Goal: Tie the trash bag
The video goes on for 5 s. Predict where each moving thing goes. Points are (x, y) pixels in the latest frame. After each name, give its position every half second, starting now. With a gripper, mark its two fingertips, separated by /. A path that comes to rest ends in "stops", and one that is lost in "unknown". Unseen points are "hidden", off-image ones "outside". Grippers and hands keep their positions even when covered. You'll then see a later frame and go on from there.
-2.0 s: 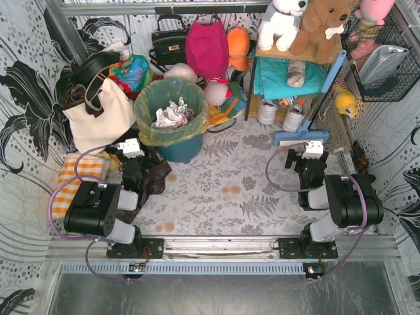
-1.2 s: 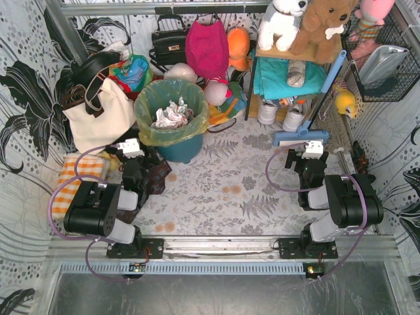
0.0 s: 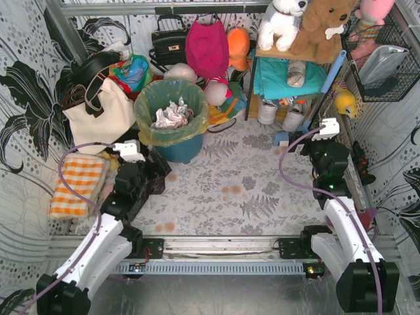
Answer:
teal trash bin: (173, 121) (173, 121) (173, 121) (173, 121) (173, 121) (173, 121) (176, 124) (191, 134) (226, 158) stops
yellow trash bag with crumpled paper: (171, 113) (171, 113) (171, 113) (171, 113) (171, 113) (171, 113) (175, 116) (189, 126) (227, 148) (229, 152) (226, 152)
robot's left gripper: (143, 160)/(164, 157) (124, 154)/(146, 146) (117, 140)/(138, 127) (113, 137)/(136, 123) (116, 138)/(138, 123) (119, 142)/(142, 127) (118, 145)/(140, 129) (118, 145)/(139, 129) (127, 145)/(148, 129) (138, 146)/(158, 132) (145, 150)/(165, 137)
robot's right gripper: (290, 131)/(314, 128) (282, 120)/(304, 118) (244, 104)/(263, 103) (212, 95)/(231, 95) (197, 93)/(209, 93) (202, 97)/(208, 97) (203, 100)/(204, 100) (218, 107)/(218, 107) (263, 145)/(264, 145) (263, 156)/(266, 158) (262, 141)/(269, 147)

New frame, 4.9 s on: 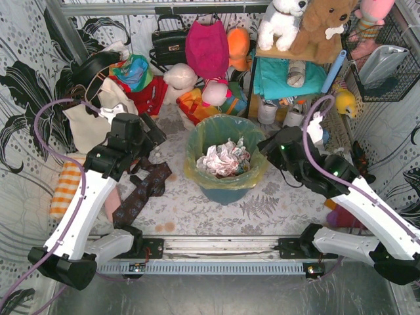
robot's left gripper: (143, 148)/(164, 134) (162, 171)/(179, 161) (176, 175)/(188, 167) (183, 175)/(192, 168) (189, 170)/(189, 170) (183, 161)/(183, 161) (183, 164)/(183, 164) (184, 164)/(184, 164) (183, 164)/(183, 164) (183, 164)/(183, 164) (181, 158)/(181, 158)
robot's right gripper: (260, 144)/(267, 150) (273, 138)/(281, 143) (275, 142)/(283, 147) (271, 146)/(278, 150) (271, 150)/(280, 154) (281, 158)/(294, 167) (267, 161)/(275, 167) (265, 158)/(274, 164) (265, 165)/(272, 169) (259, 161)/(265, 165) (262, 165)/(262, 165)

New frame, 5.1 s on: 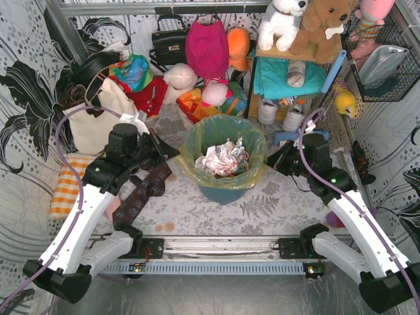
robot's left gripper: (179, 153)/(179, 153) (176, 146)/(176, 146) (170, 164)/(182, 157) (177, 165)/(188, 158) (174, 168)/(180, 165) (177, 159)/(186, 154) (183, 166)/(193, 161) (187, 163)/(187, 163) (184, 143)/(184, 143) (184, 139)/(184, 139) (184, 154)/(184, 154)
robot's right gripper: (264, 160)/(264, 160) (268, 143)/(268, 143) (267, 146)/(267, 146) (264, 160)/(264, 160) (264, 160)/(264, 160) (264, 160)/(264, 160) (265, 160)/(265, 160) (265, 160)/(265, 160) (263, 146)/(263, 146) (257, 135)/(257, 135) (264, 153)/(270, 156)

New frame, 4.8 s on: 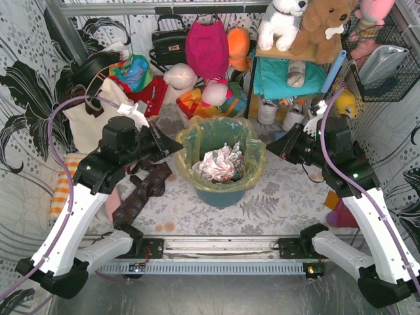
teal trash bin: (221, 163) (220, 164) (220, 164) (221, 164) (222, 164) (222, 165) (223, 167) (227, 170) (232, 171) (238, 174) (231, 178)
yellow trash bag with crumpled paper: (220, 154) (220, 156) (220, 157) (221, 156) (222, 155) (222, 156) (223, 157) (225, 154) (229, 153) (235, 159) (238, 161)
robot's left gripper: (182, 147)/(182, 147) (185, 155)/(185, 155) (185, 155)/(185, 155) (185, 155)/(185, 155) (186, 155)/(186, 155) (189, 154)/(189, 154) (201, 140)/(201, 140) (200, 131)/(200, 131) (192, 115)/(192, 115) (195, 120)/(195, 120) (202, 126)/(202, 126)
robot's right gripper: (267, 146)/(269, 147) (263, 158)/(268, 160) (265, 162)/(271, 165) (263, 164)/(269, 166) (258, 168)/(263, 170) (261, 168)/(261, 168) (262, 162)/(262, 162) (268, 151)/(268, 151) (264, 136)/(264, 136) (278, 149)/(283, 151) (270, 170)/(273, 172)

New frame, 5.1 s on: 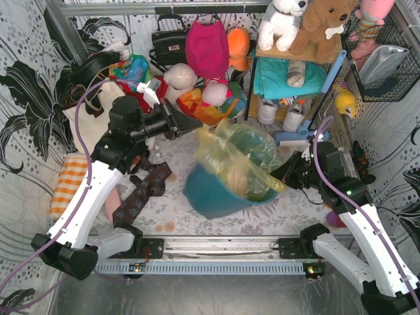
teal trash bin: (230, 179) (219, 171) (209, 156) (207, 155) (209, 155) stops
yellow trash bag with crumpled paper: (238, 161) (224, 156) (209, 144) (205, 137) (207, 136) (211, 136) (210, 136) (209, 136) (209, 136) (208, 134) (211, 130)
robot's left gripper: (201, 123)/(201, 123) (196, 111)/(196, 111) (189, 105)/(189, 105) (189, 95)/(189, 95) (193, 95)/(193, 95) (191, 99)/(191, 99) (189, 101)/(189, 101) (188, 100)/(188, 100) (188, 101)/(188, 101) (188, 103)/(188, 103) (184, 112)/(184, 112)
robot's right gripper: (270, 174)/(271, 175) (257, 169)/(257, 169) (243, 147)/(244, 147) (249, 152)/(250, 152) (241, 153)/(246, 157) (253, 129)/(269, 141) (254, 148)/(262, 155) (250, 147)/(256, 153) (250, 153)/(250, 153) (250, 118)/(250, 118) (242, 69)/(242, 69)

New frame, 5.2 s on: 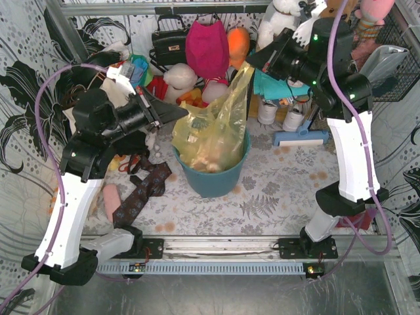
teal trash bin: (211, 155) (211, 155) (211, 155) (211, 155) (211, 155) (211, 155) (216, 156) (233, 159) (226, 156) (218, 157) (218, 156)
yellow trash bag with crumpled paper: (213, 127) (213, 121) (211, 132) (207, 130) (208, 131) (208, 131) (212, 131) (226, 129) (220, 126) (215, 134) (212, 127)
robot's left gripper: (185, 110)/(185, 110) (165, 74)/(165, 74) (175, 98)/(175, 98) (151, 92)/(158, 93) (141, 95)/(160, 87) (167, 106)/(182, 100) (172, 100)/(172, 100) (176, 102)/(176, 102) (174, 75)/(174, 75) (188, 98)/(188, 98) (177, 96)/(177, 96)
robot's right gripper: (249, 57)/(249, 57) (270, 51)/(270, 51) (253, 81)/(253, 81) (262, 71)/(268, 73) (257, 95)/(273, 101) (249, 113)/(261, 118) (255, 77)/(255, 77) (252, 92)/(252, 92) (262, 69)/(262, 69) (248, 91)/(248, 91) (242, 87)/(242, 87)

